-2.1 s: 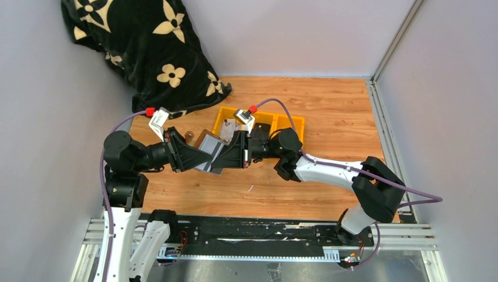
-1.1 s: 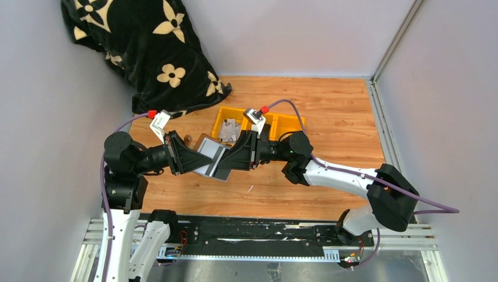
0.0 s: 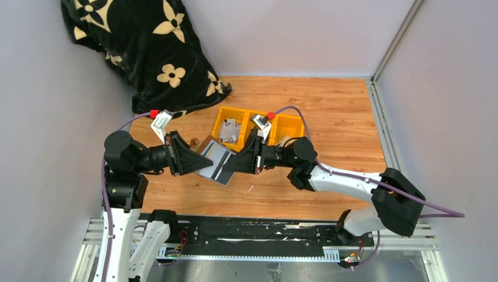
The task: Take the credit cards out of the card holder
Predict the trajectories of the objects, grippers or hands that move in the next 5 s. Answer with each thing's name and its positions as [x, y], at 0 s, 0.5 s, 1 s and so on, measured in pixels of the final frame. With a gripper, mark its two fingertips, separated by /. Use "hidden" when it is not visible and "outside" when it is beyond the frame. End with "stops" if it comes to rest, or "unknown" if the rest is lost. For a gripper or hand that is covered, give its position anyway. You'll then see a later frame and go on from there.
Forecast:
brown card holder with clear sleeves: [216, 160] [216, 159] [216, 156] [213, 152] [208, 155] [211, 161] [214, 165] [216, 168] [215, 173] stops
white card with black stripe: [217, 161] [218, 160] [223, 158] [236, 148] [241, 129] [230, 128] [231, 131] [232, 134] stops
black card: hidden hidden hidden hidden [214, 164] [216, 170] [220, 176] [222, 180] [221, 184] [218, 186] [215, 185]
robot's left gripper: [213, 159]/[213, 161] [212, 157]/[213, 158] [212, 155]/[212, 156] [208, 146]/[209, 148] [205, 151]/[206, 152] [205, 157]/[206, 158] [210, 159]/[210, 160] [210, 161]/[210, 162] [210, 167]/[210, 168] [211, 172]/[211, 173] [211, 174]/[211, 175]
robot's right gripper: [222, 166]/[222, 166] [223, 162]/[220, 160] [225, 161]/[225, 161] [249, 146]/[249, 146] [244, 122]/[244, 122] [229, 126]/[229, 126] [228, 133]/[228, 133] [227, 137]/[231, 136] [225, 119]/[240, 116] [236, 151]/[238, 132] [219, 185]/[215, 174]

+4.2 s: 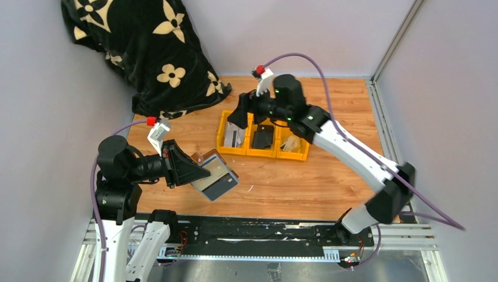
brown card holder with clear sleeves: [214, 175] [212, 173] [211, 172] [209, 170] [211, 167] [213, 161] [213, 159] [213, 162] [212, 165] [212, 159] [213, 154]
black card: [220, 186] [217, 185] [214, 185] [211, 184] [209, 181] [209, 175] [209, 173] [209, 174] [209, 175] [206, 167] [203, 159]
robot's left gripper: [210, 170]/[210, 171] [211, 173]/[211, 174] [211, 176]/[211, 177] [210, 167]/[212, 184] [210, 166]/[212, 181] [213, 172]/[213, 176] [213, 173]/[214, 175] [213, 177]/[214, 179] [213, 176]/[214, 178] [211, 174]/[214, 180] [210, 165]/[212, 170]
robot's right gripper: [227, 119]/[243, 110] [230, 177]/[225, 158] [214, 179]/[214, 178] [216, 171]/[216, 171] [219, 160]/[219, 160] [222, 152]/[222, 152] [216, 157]/[217, 149] [218, 163]/[219, 154] [219, 157]/[219, 157] [220, 159]/[221, 159] [222, 155]/[222, 155]

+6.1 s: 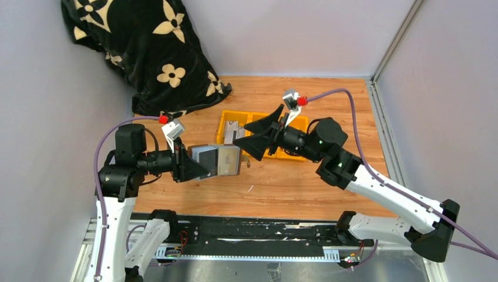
brown card holder with clear sleeves: [215, 161] [216, 168] [217, 174] [216, 172] [216, 171] [217, 168] [214, 161] [212, 160] [212, 160] [210, 164] [212, 168]
black card: [206, 162] [208, 169] [209, 176] [209, 173] [209, 172] [209, 169] [208, 163] [206, 161] [205, 161] [203, 166] [208, 171]
robot's left gripper: [207, 167]/[209, 170] [208, 177]/[210, 181] [209, 178]/[210, 183] [209, 177]/[212, 190] [211, 177]/[212, 184] [211, 177]/[211, 181] [210, 168]/[211, 171] [210, 167]/[211, 170] [210, 169]/[211, 173] [212, 174]/[212, 181] [213, 178]/[212, 183]
robot's right gripper: [234, 140]/[243, 126] [227, 168]/[229, 147] [225, 174]/[224, 170] [225, 173]/[225, 173] [223, 174]/[223, 173] [227, 176]/[227, 165] [225, 163]/[227, 148] [215, 170]/[217, 160] [211, 163]/[212, 161] [210, 164]/[210, 164] [218, 169]/[218, 169]

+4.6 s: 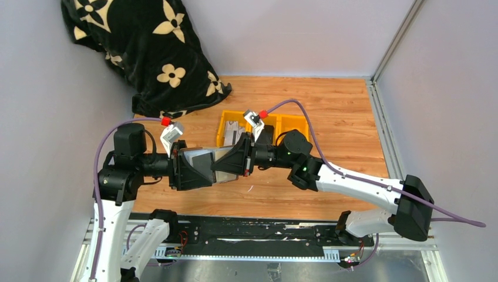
black card: [203, 167] [209, 171] [215, 173] [219, 170] [237, 159] [268, 132] [269, 133] [264, 134] stops
robot's right gripper: [211, 165]/[211, 165] [219, 170]/[219, 170] [222, 173]/[222, 173] [221, 177]/[219, 173] [232, 168]/[232, 168] [275, 129]/[275, 129] [266, 132]/[266, 132] [258, 139]/[258, 139] [261, 129]/[268, 130] [242, 114]/[247, 109] [225, 172]/[221, 158]

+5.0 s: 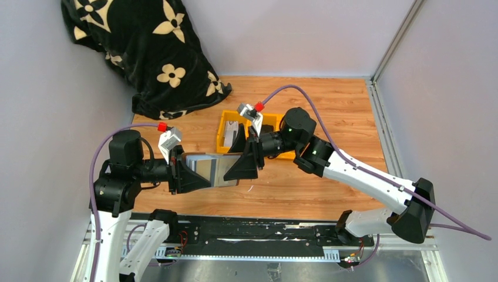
brown card holder with clear sleeves: [212, 170] [215, 170] [219, 171] [224, 173] [224, 176] [224, 179] [224, 179] [224, 179] [224, 180] [222, 181] [215, 180]
robot's left gripper: [211, 178]/[211, 182] [210, 177]/[211, 181] [210, 177]/[211, 185] [210, 177]/[211, 183] [210, 183]/[210, 188] [210, 186]/[210, 192] [209, 184]/[210, 189] [209, 182]/[209, 187] [207, 178]/[208, 182] [206, 176]/[207, 179] [205, 170]/[206, 173]
robot's right gripper: [223, 177]/[220, 164] [217, 167]/[217, 166] [224, 167]/[224, 166] [225, 169]/[225, 169] [227, 174]/[227, 174] [227, 176]/[227, 176] [225, 176]/[225, 176] [225, 175]/[225, 175] [232, 182]/[230, 173] [237, 182]/[236, 167] [233, 177]/[234, 160]

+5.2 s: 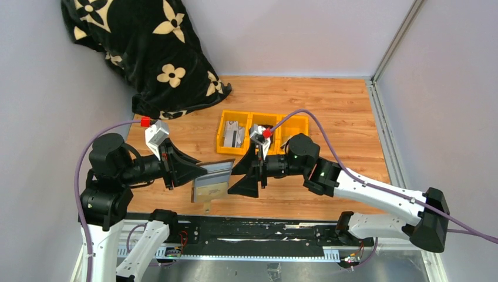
brown card holder with clear sleeves: [212, 180] [215, 180] [217, 183] [221, 181] [219, 174] [222, 178] [226, 184] [225, 175] [224, 165] stops
robot's left gripper: [206, 166]/[207, 169] [208, 162]/[210, 166] [211, 171]/[211, 189] [214, 184]/[214, 187] [212, 172]/[213, 175] [215, 177]/[215, 187] [219, 190]/[218, 195] [218, 186]/[218, 189] [218, 171]/[219, 174] stops
robot's right gripper: [227, 190]/[229, 174] [219, 178]/[219, 175] [218, 183]/[217, 179] [218, 185]/[218, 181] [227, 180]/[226, 174] [223, 172]/[223, 172] [229, 183]/[229, 183] [232, 168]/[234, 160] [241, 168]/[244, 156] [230, 175]/[234, 165] [225, 173]/[227, 167]

